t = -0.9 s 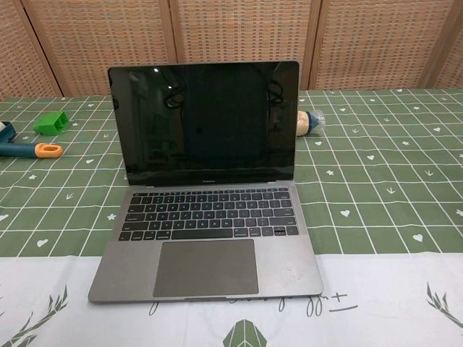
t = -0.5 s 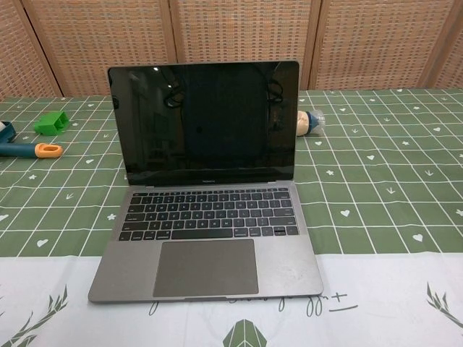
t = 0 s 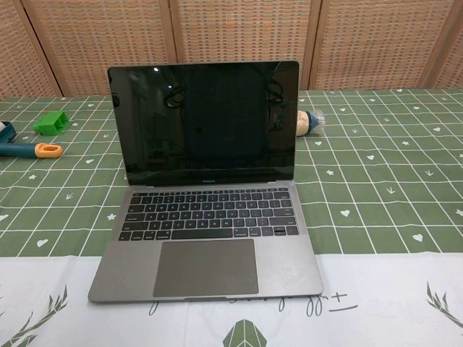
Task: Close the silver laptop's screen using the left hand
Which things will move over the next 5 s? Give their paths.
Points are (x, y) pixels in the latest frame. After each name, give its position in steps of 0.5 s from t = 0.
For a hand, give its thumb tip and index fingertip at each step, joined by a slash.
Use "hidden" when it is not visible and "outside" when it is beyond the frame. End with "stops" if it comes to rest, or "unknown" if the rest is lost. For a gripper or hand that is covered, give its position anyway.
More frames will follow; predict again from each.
silver laptop: (205, 183) (205, 183) (205, 183) (205, 183) (205, 183) (205, 184) (205, 188) (204, 209) (204, 234) (204, 241) (205, 241)
left robot hand: outside outside (63, 17)/(120, 14) (145, 10)/(184, 24) (176, 37)/(205, 61) (186, 41)/(205, 69) (197, 37)/(211, 74) (216, 78)/(229, 117) (230, 124)/(241, 166) (224, 170)/(237, 210) (214, 198)/(226, 235)

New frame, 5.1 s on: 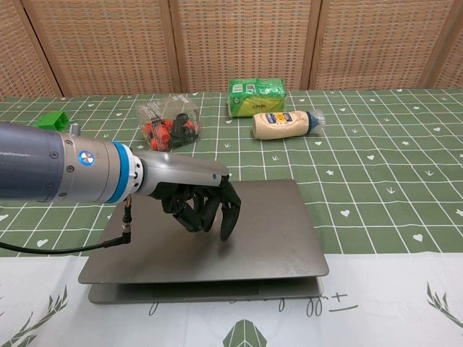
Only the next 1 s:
left robot hand: (212, 202)/(224, 239) (202, 211)/(213, 248) (187, 210)/(213, 211)

